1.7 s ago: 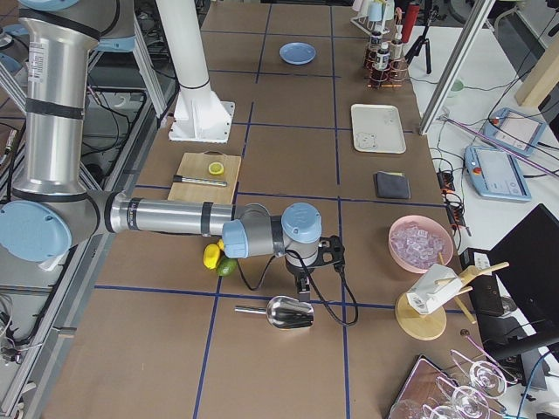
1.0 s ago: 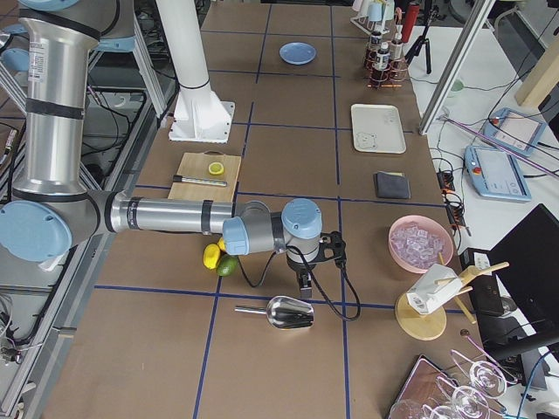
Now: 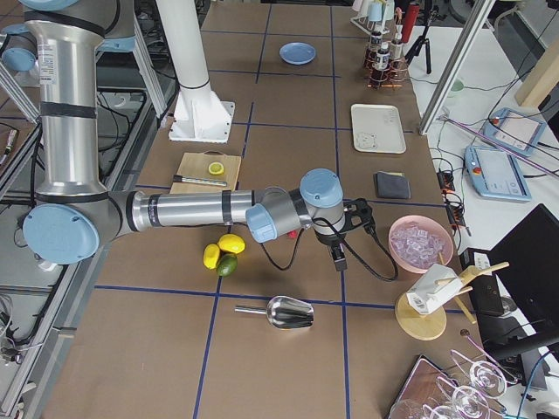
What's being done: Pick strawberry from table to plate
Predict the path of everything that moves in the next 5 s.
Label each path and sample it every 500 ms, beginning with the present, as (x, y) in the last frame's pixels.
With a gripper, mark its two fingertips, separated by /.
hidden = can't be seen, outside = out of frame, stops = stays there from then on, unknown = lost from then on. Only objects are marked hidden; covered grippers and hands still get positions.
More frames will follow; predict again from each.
blue plate: (297, 53) (297, 53) (297, 53) (297, 53) (297, 53) (297, 57) (303, 69) (299, 93) (290, 121) stops
robot's left gripper: outside (314, 9)/(308, 14) (308, 27)/(305, 31) (302, 43)/(299, 47) (298, 52)/(295, 56) (298, 56)/(297, 57) (303, 60)/(303, 60) (300, 98)/(300, 98) (291, 114)/(291, 115) (294, 109)/(293, 112) (313, 64)/(309, 71)
robot's right gripper: (331, 237)/(340, 264) (337, 231)/(345, 259) (336, 231)/(345, 259) (335, 232)/(343, 260) (334, 233)/(342, 261) (334, 233)/(342, 261) (333, 234)/(340, 262) (328, 236)/(335, 264) (327, 237)/(334, 266) (329, 233)/(336, 262) (331, 210)/(340, 236)

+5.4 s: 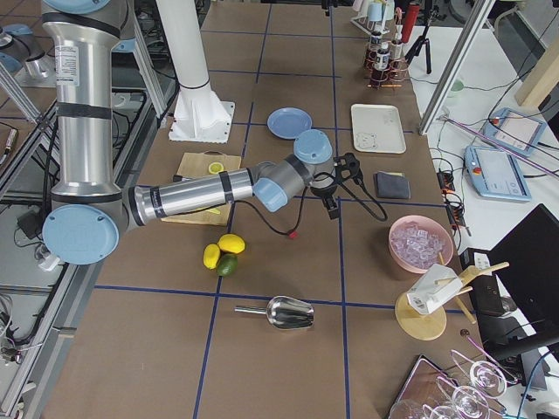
red strawberry: (292, 234) (292, 234) (292, 234) (292, 234) (292, 234) (299, 195) (307, 156) (304, 132) (298, 120) (292, 122) (290, 123)
robot's left gripper: (329, 18)/(322, 26) outside/(313, 0) outside stops
robot's right gripper: (324, 191)/(333, 215) (315, 187)/(324, 209) (303, 204)/(311, 225) (295, 220)/(302, 240) (294, 226)/(298, 239) (296, 217)/(298, 224) (311, 163)/(313, 169) (309, 123)/(311, 128) (299, 119)/(300, 123) (293, 121)/(294, 125) (291, 122)/(292, 127)

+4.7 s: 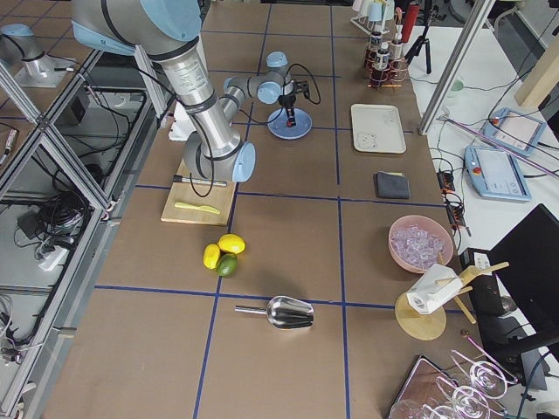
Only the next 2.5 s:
robot's right gripper: (292, 122)/(293, 126) (293, 120)/(294, 127) (313, 115)/(317, 130) (334, 146)/(345, 162) (341, 209)/(357, 229) (321, 265)/(328, 293)

